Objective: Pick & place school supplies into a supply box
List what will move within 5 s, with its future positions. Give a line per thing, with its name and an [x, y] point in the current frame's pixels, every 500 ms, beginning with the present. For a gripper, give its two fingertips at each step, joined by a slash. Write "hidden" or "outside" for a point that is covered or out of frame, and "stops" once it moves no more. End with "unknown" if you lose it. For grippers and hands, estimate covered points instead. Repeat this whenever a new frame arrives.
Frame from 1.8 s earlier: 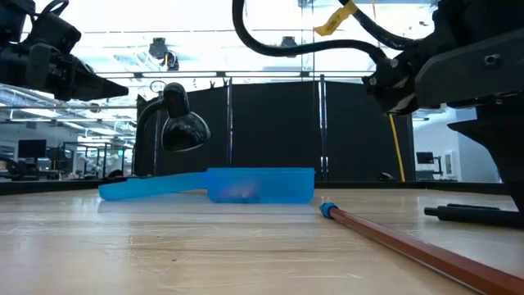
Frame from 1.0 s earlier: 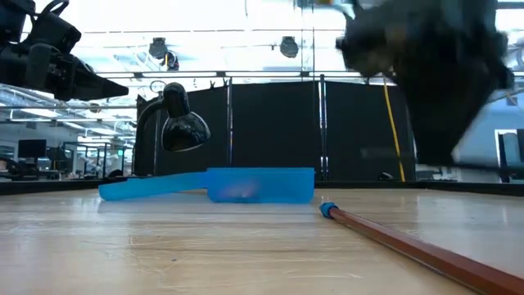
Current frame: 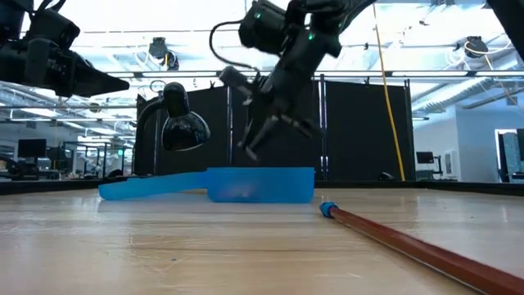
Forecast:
brown pencil with blue cap: [426, 253] [426, 253] [426, 253] [426, 253] [426, 253] [426, 253] [426, 253] [426, 253] [426, 253] [426, 253] [433, 241]
robot's right gripper: [248, 136]/[250, 138] [258, 164]/[260, 165] [266, 175]/[270, 177] [256, 147]/[265, 152] [256, 10]/[263, 21] outside [315, 64]/[315, 64] [307, 101]/[308, 101] [321, 136]/[356, 145] [304, 185]/[345, 196] [365, 226]/[394, 224]

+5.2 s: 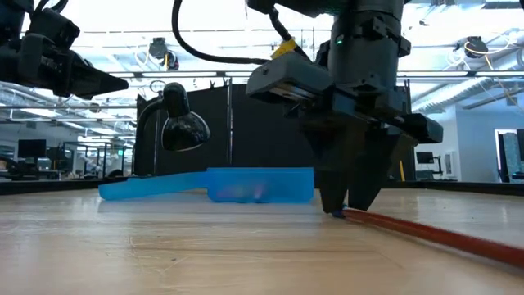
brown pencil with blue cap: [436, 235] [371, 172] [305, 108] [263, 107] [280, 154] hidden hidden hidden hidden hidden hidden
robot's right gripper: [384, 239]/[403, 234] [389, 246]/[391, 245] [295, 142]/[299, 144] [243, 99]/[245, 100] [262, 126]/[264, 127] [282, 157]/[284, 158] [284, 159]/[286, 160] [282, 158]/[289, 162] [280, 158]/[291, 164] [275, 138]/[287, 144] [272, 36]/[272, 36]

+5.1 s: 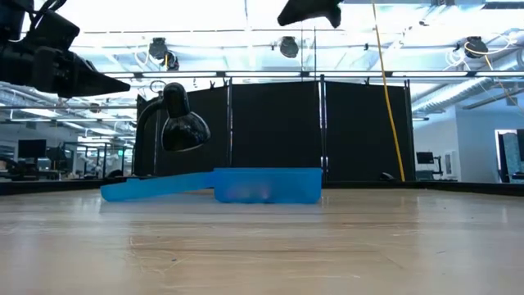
robot's left gripper: [130, 87]/[129, 87] [130, 69]/[128, 69] [125, 44]/[125, 44] [118, 49]/[118, 49] [103, 55]/[103, 55] [103, 58]/[103, 58] [97, 49]/[97, 49] [97, 49]/[95, 48] [102, 53]/[97, 52] stops
robot's right gripper: [279, 22]/[280, 23] [314, 34]/[314, 35] [360, 57]/[360, 57] [387, 44]/[387, 44] [389, 62]/[389, 62] [386, 68]/[386, 68] [392, 46]/[392, 46] [392, 49]/[392, 49] stops

